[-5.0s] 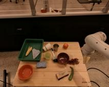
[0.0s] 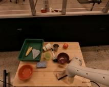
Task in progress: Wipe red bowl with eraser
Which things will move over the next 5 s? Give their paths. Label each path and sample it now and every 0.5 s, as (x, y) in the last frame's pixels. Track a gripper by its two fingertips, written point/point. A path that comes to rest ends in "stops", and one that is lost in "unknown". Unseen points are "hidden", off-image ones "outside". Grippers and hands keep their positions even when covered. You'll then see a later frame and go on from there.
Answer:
rectangular whiteboard eraser: (62, 75) (62, 75) (62, 75) (62, 75) (62, 75) (62, 75) (61, 75) (59, 75) (58, 75) (57, 75) (56, 75)
robot's right gripper: (71, 83)/(66, 70) (71, 83)/(66, 70) (70, 83)/(65, 70) (69, 83)/(63, 70) (67, 82)/(62, 70) (65, 78)/(62, 73) (64, 76)/(63, 75) (63, 74)/(63, 74) (63, 74)/(62, 73) (61, 74)/(60, 73) (57, 73)/(57, 72)

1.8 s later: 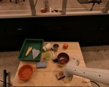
rectangular whiteboard eraser: (62, 75) (62, 75) (61, 75) (60, 75) (59, 75) (58, 75) (56, 75) (54, 75) (51, 75) (48, 75) (44, 76)
robot's right gripper: (68, 83)/(62, 70) (66, 80)/(62, 72) (64, 76)/(63, 75) (64, 75)/(63, 74) (63, 74)/(63, 74) (62, 74)/(61, 73) (58, 73)/(58, 73) (56, 73)/(55, 72) (52, 73)/(52, 72) (49, 74)/(49, 73) (45, 74)/(44, 74)

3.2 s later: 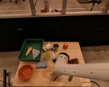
rectangular whiteboard eraser: (56, 75) (53, 75) (50, 75) (46, 76) (43, 76) (40, 76) (37, 76) (33, 76) (30, 76) (27, 76) (27, 76)
robot's right gripper: (57, 73)/(57, 72) (54, 73)/(54, 72) (50, 73)/(50, 73) (46, 74)/(46, 73) (43, 74)/(43, 74) (39, 75)/(39, 74) (35, 76)/(34, 75) (31, 76)/(31, 76) (28, 76)/(28, 75) (26, 76)/(25, 76) (25, 76)/(24, 76)

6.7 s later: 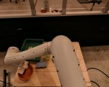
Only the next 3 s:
rectangular whiteboard eraser: (24, 68) (26, 69) (28, 70) (30, 72) (29, 69) (24, 69) (21, 71)
robot's right gripper: (23, 68)/(22, 68) (20, 71)/(19, 70) (24, 75)/(23, 75) (30, 72)/(29, 72) (29, 69)/(29, 68) (22, 69)/(22, 69) (21, 73)/(21, 73)

